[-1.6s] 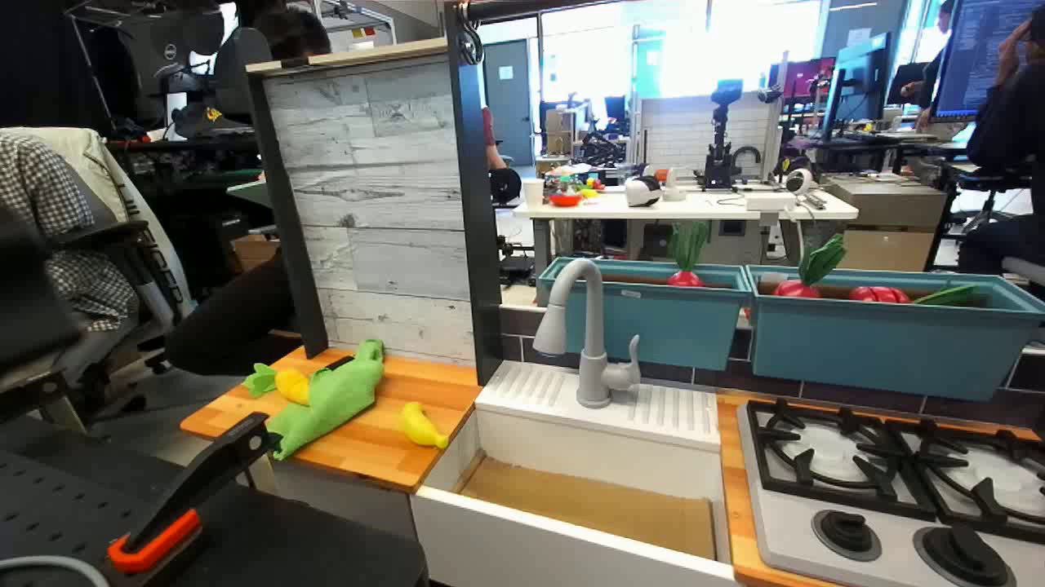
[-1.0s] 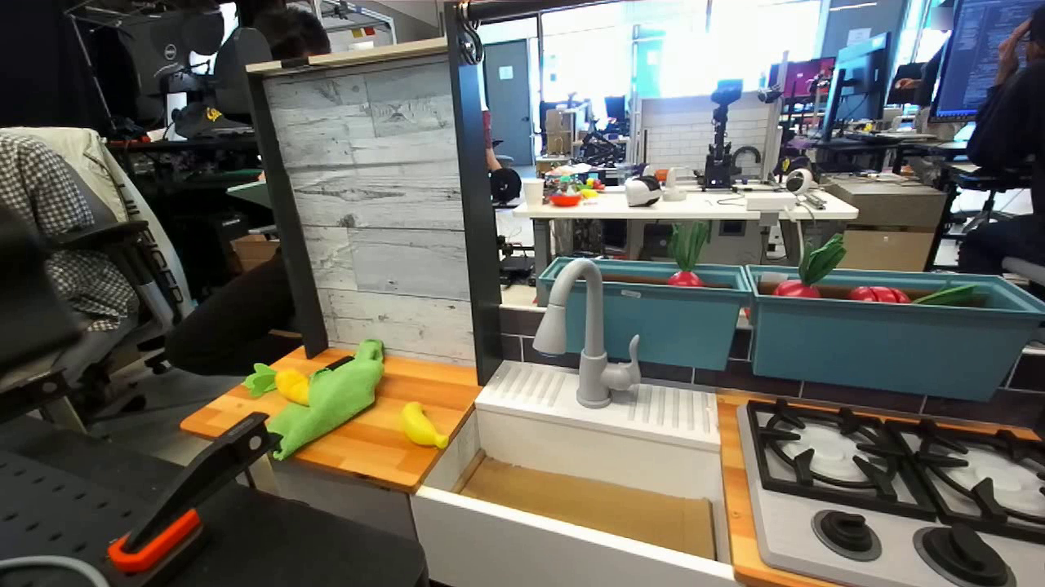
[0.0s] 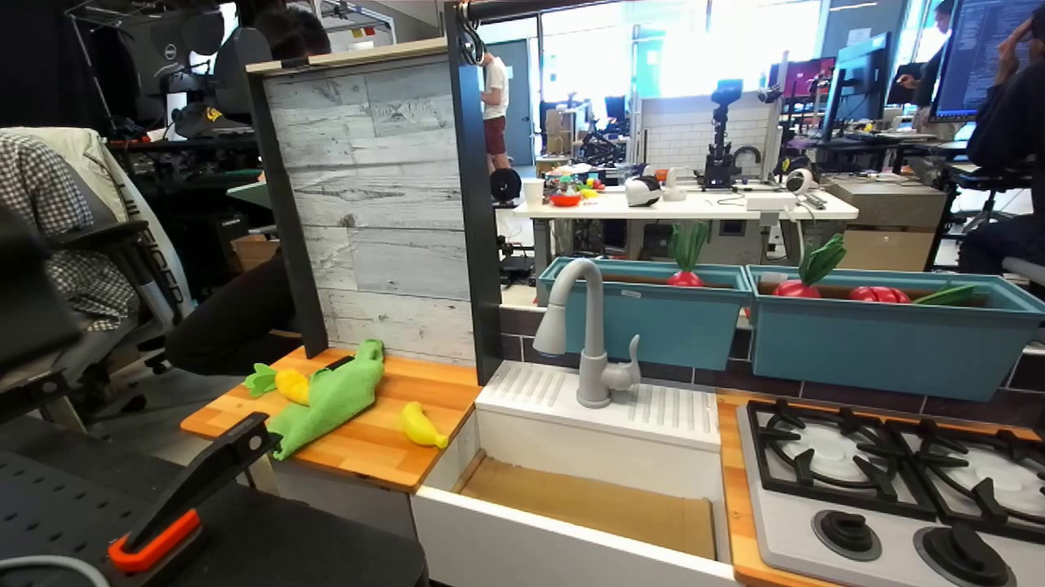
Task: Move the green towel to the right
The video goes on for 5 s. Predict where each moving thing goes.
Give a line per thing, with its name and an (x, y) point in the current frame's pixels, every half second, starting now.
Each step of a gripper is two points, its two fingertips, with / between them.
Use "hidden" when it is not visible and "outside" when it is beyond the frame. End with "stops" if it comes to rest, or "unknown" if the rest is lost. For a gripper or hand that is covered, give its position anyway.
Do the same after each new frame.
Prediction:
gripper: outside (70, 79)/(41, 71) (230, 187)/(207, 176) (248, 208)/(227, 195) (274, 218)/(260, 200) (324, 291)/(312, 266) (329, 332)/(317, 304) (332, 342)/(312, 316) (340, 356)/(315, 333) (336, 371)/(311, 348) (334, 376)/(315, 359)

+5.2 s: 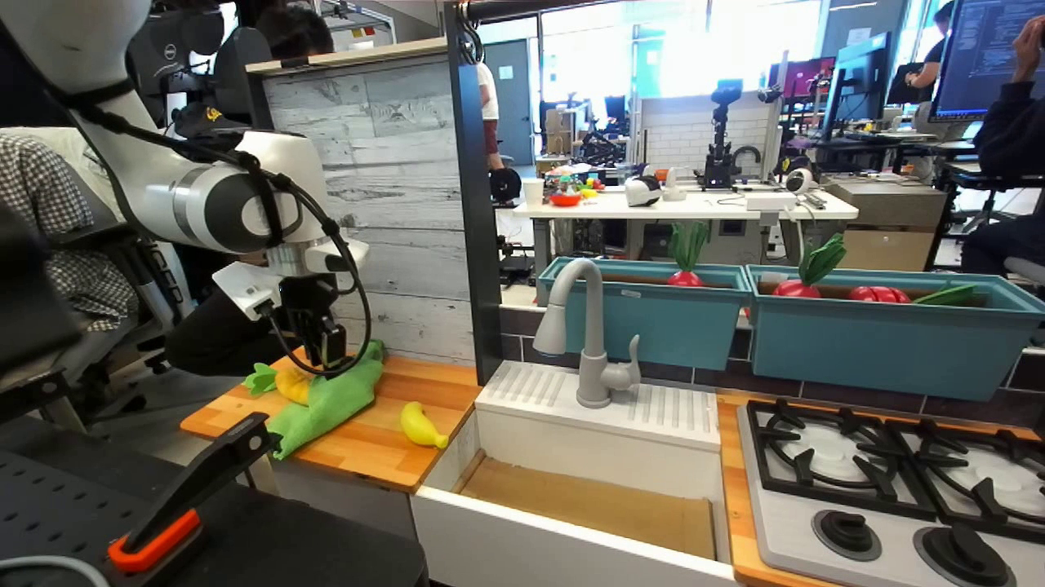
green towel: (330, 401) (330, 401) (329, 406) (329, 412) (329, 412) (327, 406) (328, 395) (323, 387) (317, 380) (317, 401) (323, 414)
yellow toy corn with green leaves: (284, 385) (284, 385) (283, 389) (283, 395) (282, 394) (282, 389) (282, 382) (269, 385) (251, 393) stops
gripper: (333, 377)/(319, 364) (328, 372)/(328, 372) (329, 380)/(321, 373) (326, 391)/(305, 373) (330, 397)/(312, 383) (327, 390)/(324, 387) (327, 377)/(326, 377) (333, 334)/(332, 333) (316, 334)/(315, 333) (304, 374)/(302, 374) (314, 382)/(312, 381)

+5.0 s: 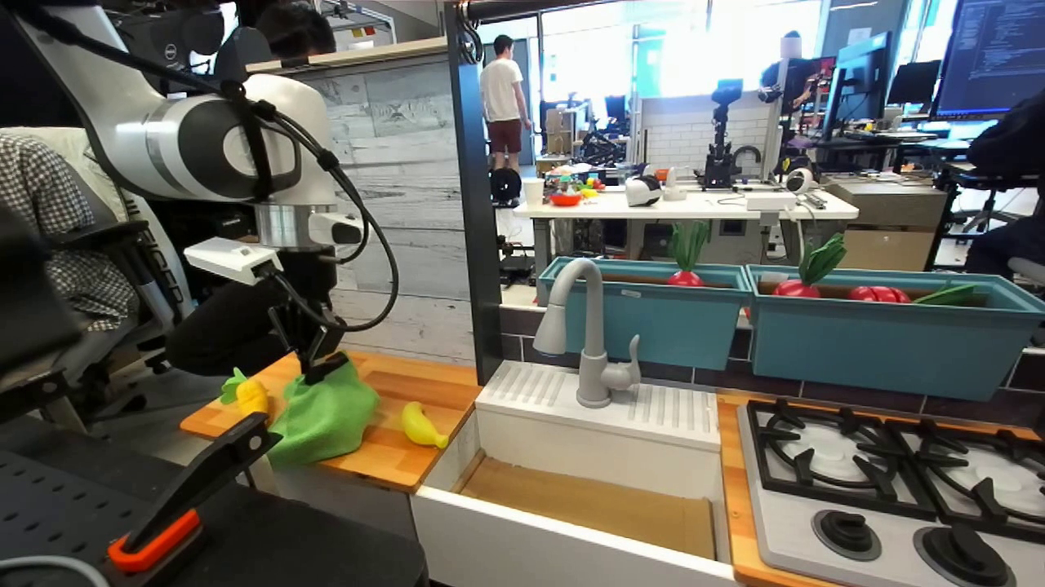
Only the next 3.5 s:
green towel: (323, 414) (334, 373) (353, 366) (358, 378) (352, 403) (347, 423) (357, 427) (359, 427)
gripper: (314, 382)/(312, 381) (331, 336)/(330, 335) (352, 313)/(351, 312) (353, 361)/(352, 360) (347, 392)/(344, 390) (334, 414)/(333, 413) (348, 416)/(330, 403) (363, 370)/(334, 353)

